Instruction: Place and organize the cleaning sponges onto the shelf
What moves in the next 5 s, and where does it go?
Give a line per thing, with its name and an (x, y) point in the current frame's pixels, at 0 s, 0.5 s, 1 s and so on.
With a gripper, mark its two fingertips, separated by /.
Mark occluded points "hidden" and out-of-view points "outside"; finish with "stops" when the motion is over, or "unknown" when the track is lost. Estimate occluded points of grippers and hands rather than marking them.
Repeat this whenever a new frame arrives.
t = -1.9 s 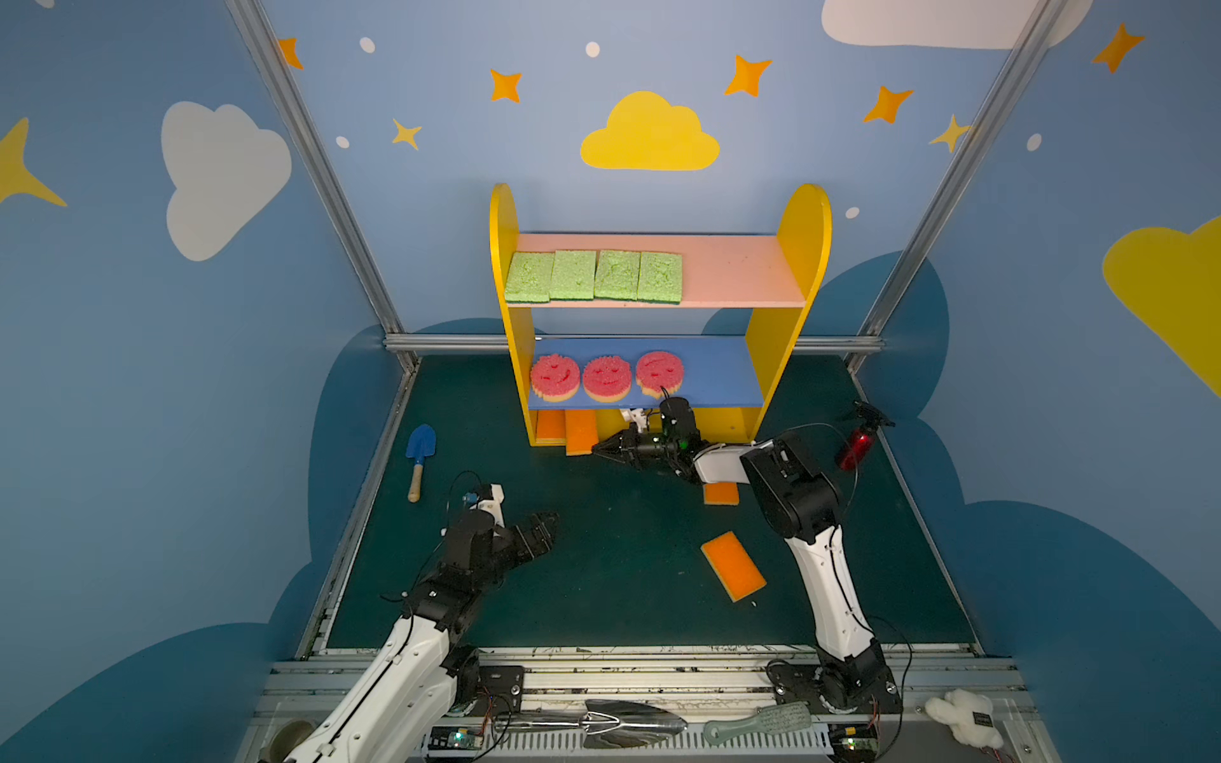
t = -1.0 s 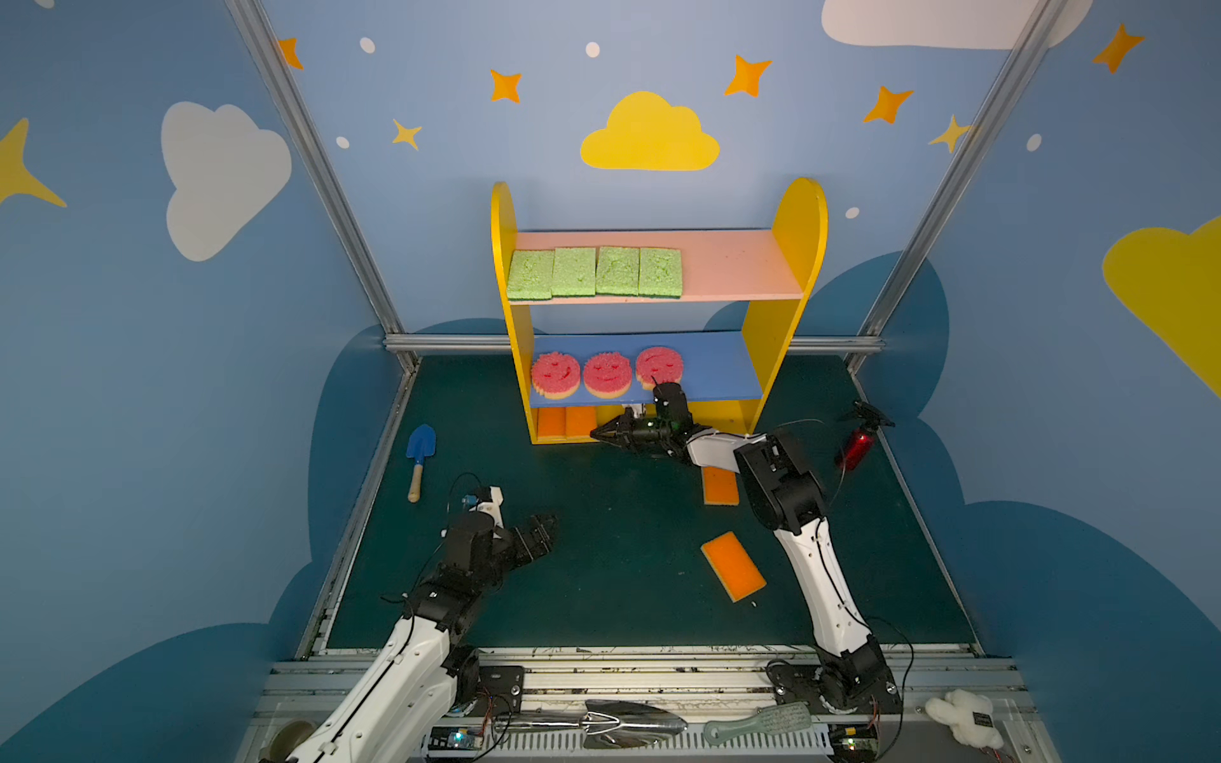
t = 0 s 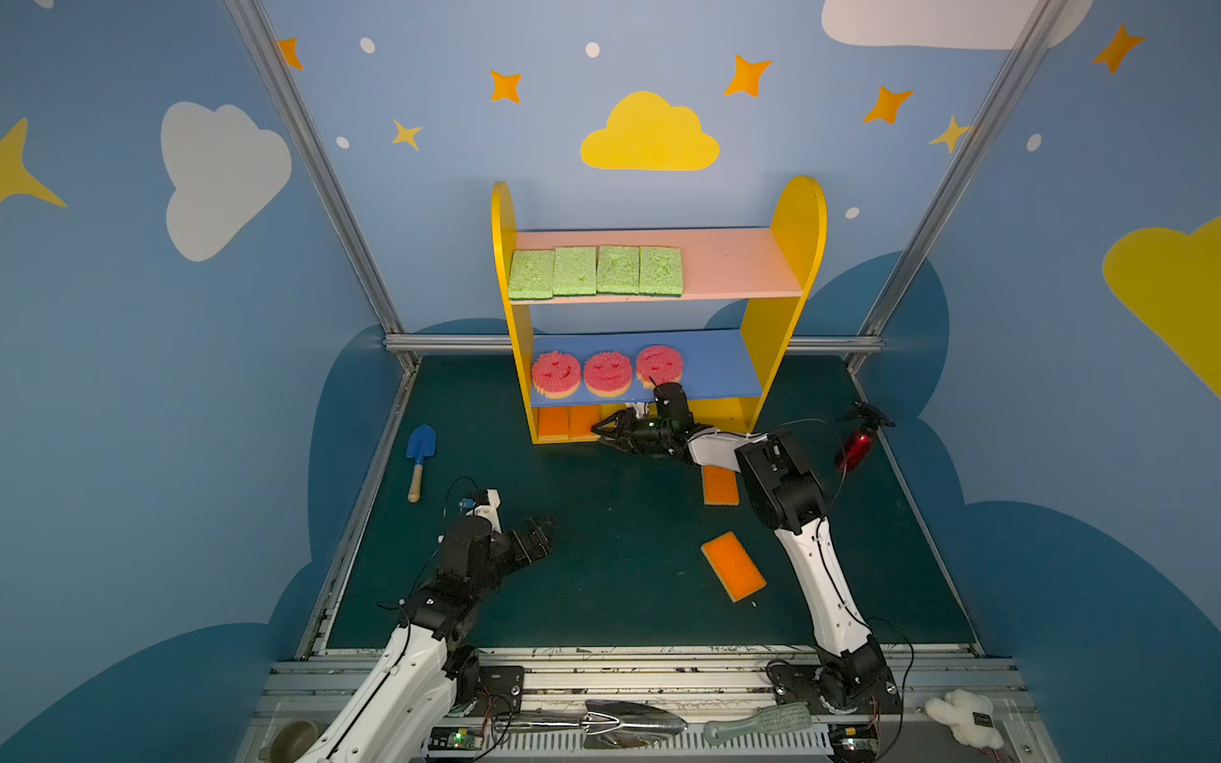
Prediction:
robot's right gripper: (593, 429)/(600, 438) (601, 437)/(609, 448) (606, 446)/(606, 446) (604, 440)/(604, 440) (597, 442)/(597, 442) (603, 450)/(603, 450) (595, 451)/(595, 451) (593, 446)/(593, 446) (594, 442)/(594, 442) (595, 439)/(595, 439) (609, 455)/(615, 463)

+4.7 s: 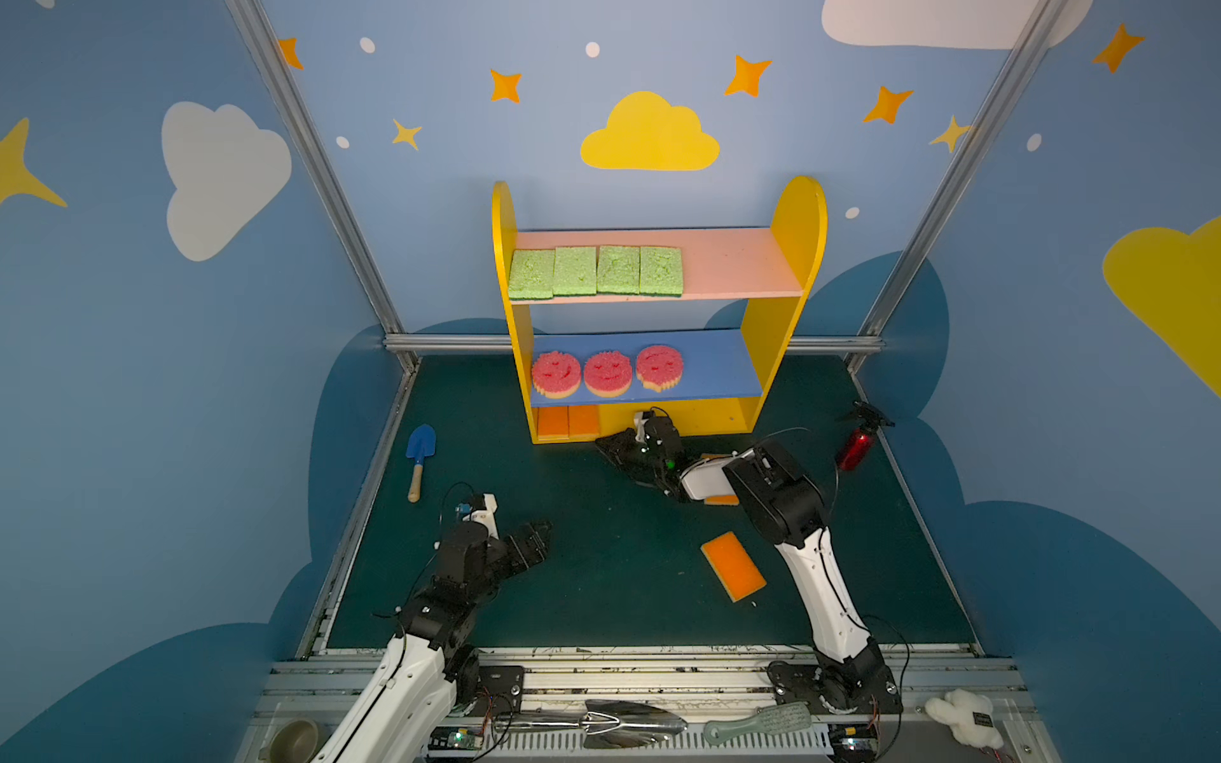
orange rectangular sponge: (719, 479) (719, 479) (719, 479) (719, 479) (721, 479) (719, 475) (704, 462) (691, 453) (670, 456) (648, 462) (643, 471)
robot's left gripper: (515, 540)/(550, 525) (544, 541)/(577, 530) (629, 510)/(662, 506) (680, 494)/(708, 492) (700, 485)/(719, 482) (709, 481)/(709, 481) (697, 465)/(697, 465) (679, 463)/(679, 463) (662, 458)/(662, 458) (639, 472)/(639, 472) (627, 483)/(627, 483)
robot's right gripper: (597, 442)/(599, 447) (620, 448)/(627, 456) (726, 461)/(732, 474) (763, 487)/(765, 504) (765, 504)/(766, 522) (750, 509)/(755, 530) (723, 504)/(729, 518) (711, 473)/(714, 483) (691, 450)/(698, 466) (665, 460)/(672, 474) (660, 453)/(667, 465)

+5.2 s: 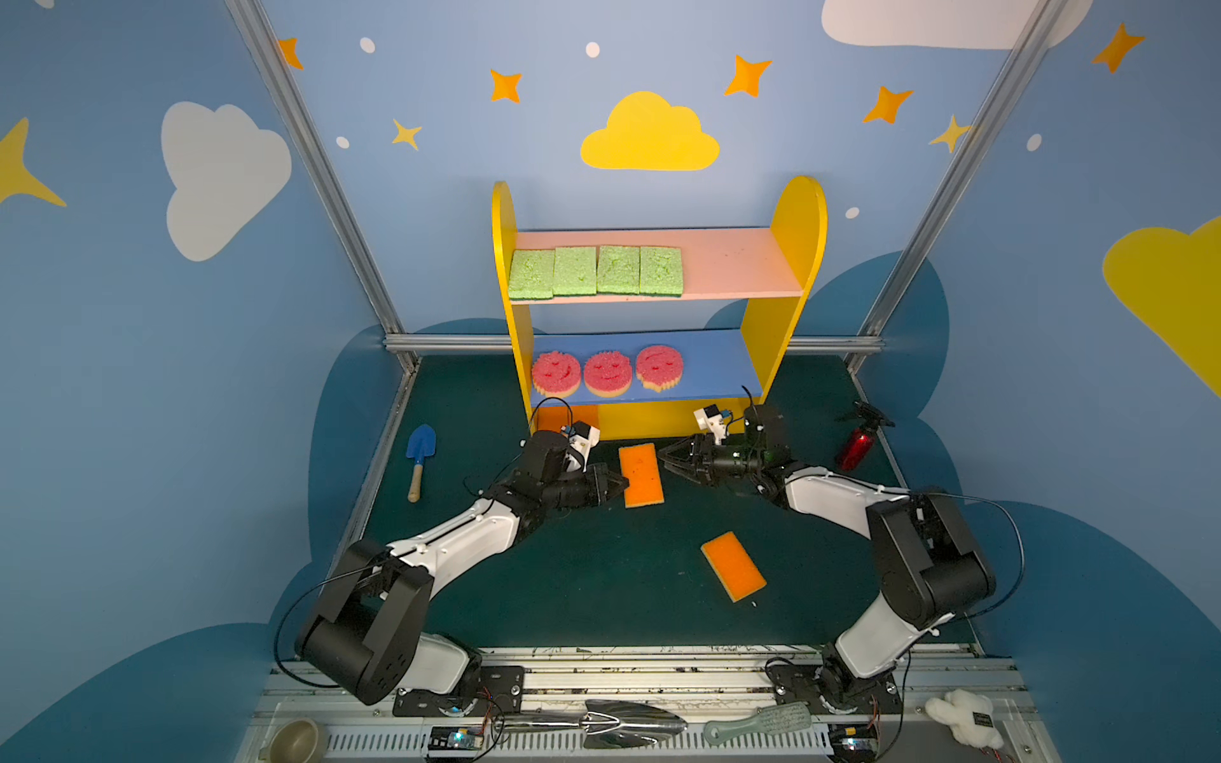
orange rectangular sponge: (641, 475) (648, 470) (645, 462) (637, 449) (643, 443) (650, 428) (644, 425) (636, 424) stops
robot's left gripper: (628, 482)/(628, 482) (636, 479)/(637, 478) (602, 495)/(634, 492) (608, 482)/(621, 482) (603, 478)/(629, 496) (602, 480)/(620, 477) (616, 478)/(626, 471) (625, 463)/(632, 458) stops
robot's right gripper: (659, 456)/(665, 466) (657, 461)/(657, 462) (655, 453)/(655, 453) (645, 430)/(645, 431) (651, 431)/(651, 431) (662, 422)/(662, 422) (655, 409)/(655, 409) (645, 414)/(645, 414) (644, 414)/(644, 414) (643, 417)/(643, 417) (640, 415)/(645, 424)

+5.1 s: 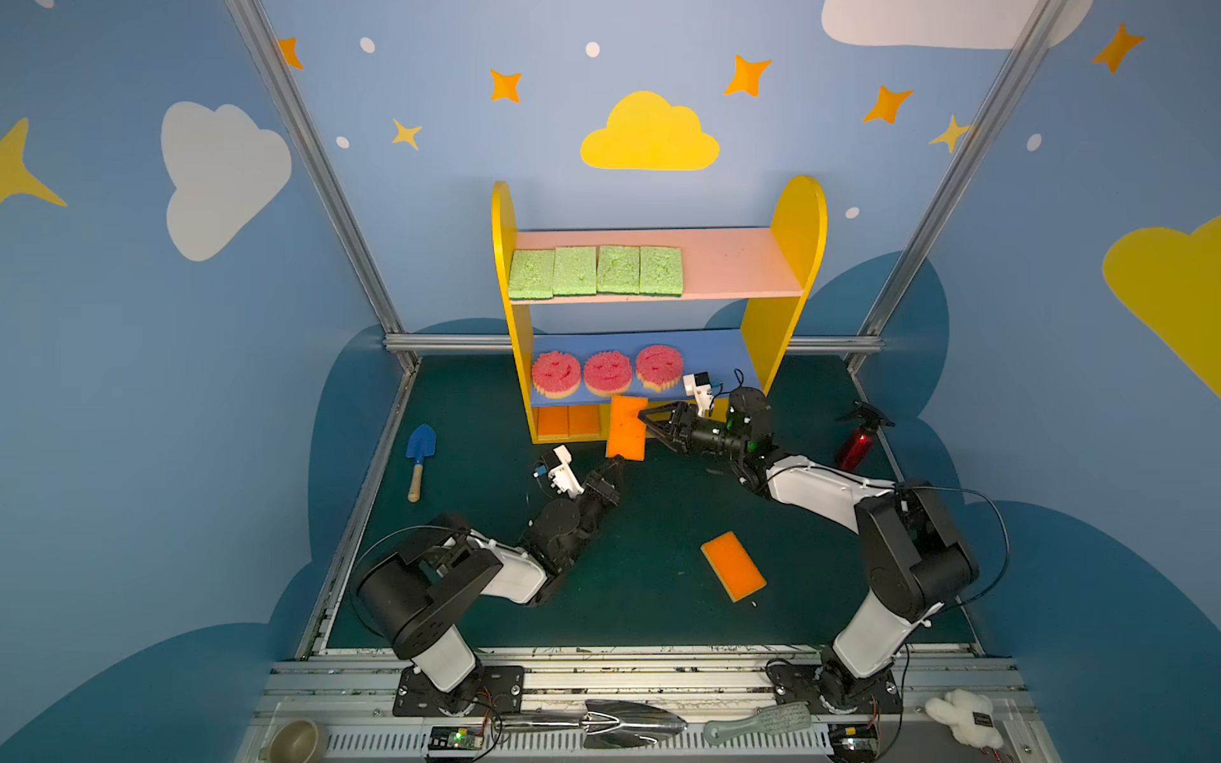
orange rectangular sponge: (628, 427) (610, 446) (614, 437) (615, 422) stops
orange rectangular sponge: (733, 567) (733, 567) (733, 567) (733, 567) (733, 567) (733, 567) (733, 567) (733, 567) (733, 567) (683, 526) (661, 492)
robot's left gripper: (621, 458)/(621, 458) (606, 472)/(606, 472) (616, 458)/(616, 458) (613, 438)/(613, 438) (617, 433)/(617, 433) (614, 430)/(614, 430) (610, 441)/(614, 428) (602, 456)/(613, 437) (586, 484)/(606, 466) (558, 489)/(588, 476) (567, 524)/(595, 513)
robot's right gripper: (640, 415)/(646, 426) (671, 434)/(679, 444) (691, 448)/(699, 458) (690, 458)/(698, 468) (689, 457)/(697, 468) (689, 457)/(696, 469) (688, 458)/(695, 470) (700, 464)/(718, 477) (722, 552)/(733, 558) (676, 523)/(680, 526) (655, 475)/(662, 479)

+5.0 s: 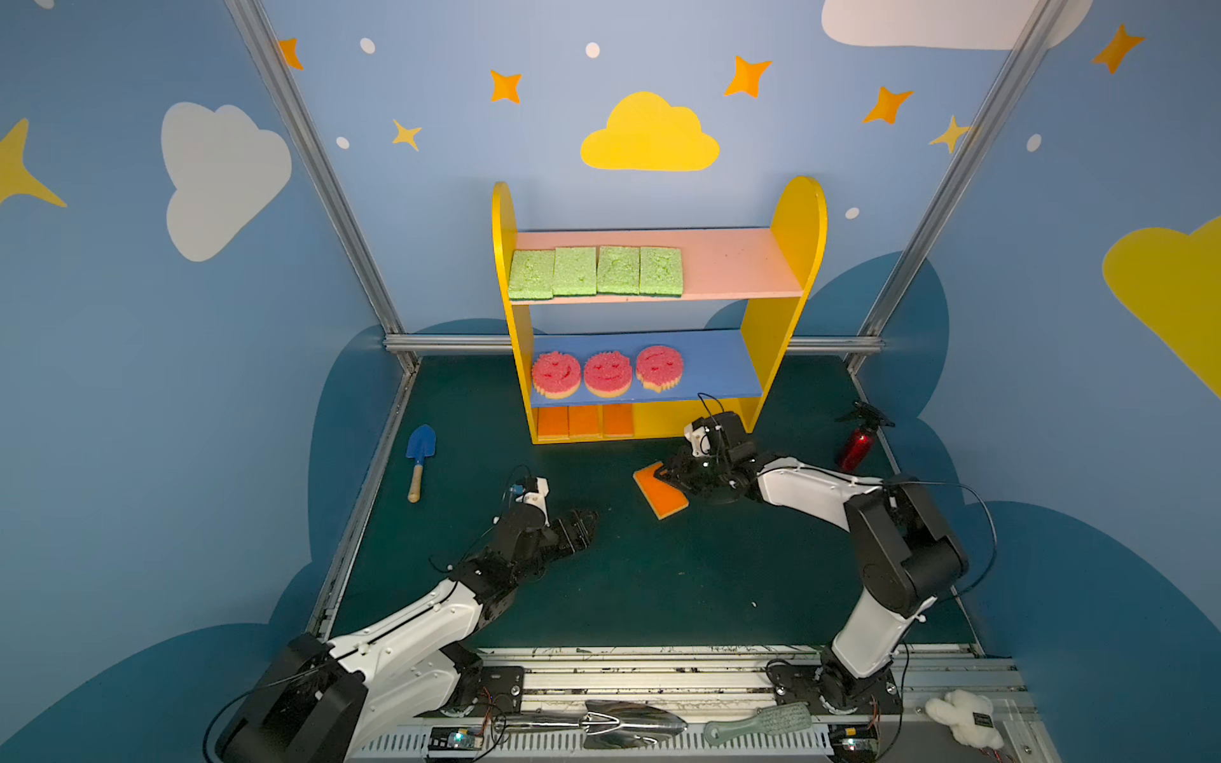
orange rectangular sponge: (660, 490) (653, 494) (635, 498) (635, 499) (635, 500) (643, 496) (653, 471) (657, 447) (661, 423) stops
robot's left gripper: (567, 525)/(596, 514) (569, 520)/(597, 510) (578, 528)/(600, 518) (596, 527)/(614, 517) (613, 520)/(628, 510) (628, 509)/(628, 509) (642, 487)/(642, 487) (663, 450)/(663, 450) (662, 432)/(662, 432) (651, 431)/(656, 422) (654, 444)/(673, 416)
robot's right gripper: (659, 473)/(663, 476) (673, 492)/(673, 492) (658, 508)/(658, 508) (676, 498)/(676, 498) (696, 498)/(696, 498) (712, 501)/(712, 501) (729, 502)/(729, 502) (734, 518)/(734, 518) (731, 517)/(731, 517) stops

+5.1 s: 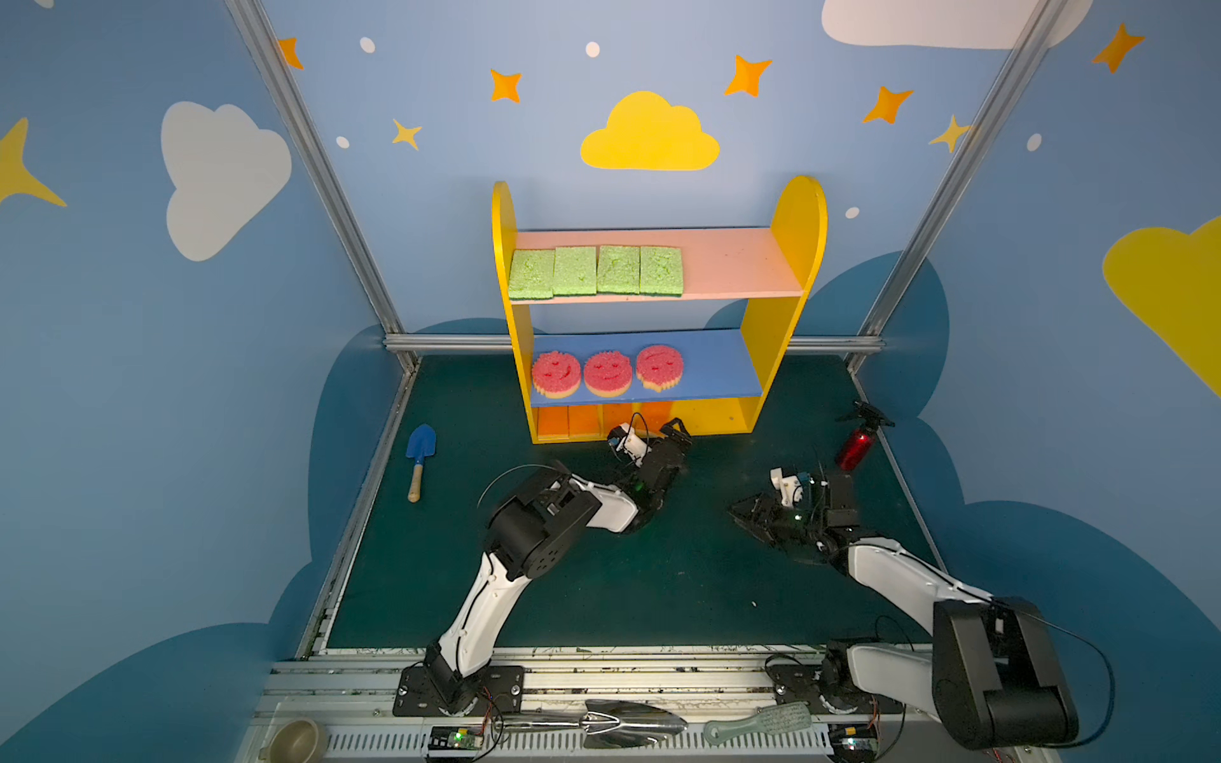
robot's left gripper: (659, 448)/(679, 421) (651, 456)/(686, 441) (568, 483)/(608, 476) (541, 499)/(580, 489) (543, 501)/(582, 491) stops
robot's right gripper: (729, 507)/(737, 518) (730, 487)/(737, 502) (686, 448)/(692, 461) (665, 423)/(666, 426) (663, 421)/(667, 433) (661, 430)/(666, 443) (660, 430)/(663, 438) (659, 426)/(660, 428) (656, 425)/(657, 426) (666, 426)/(666, 427) (656, 428)/(657, 429)

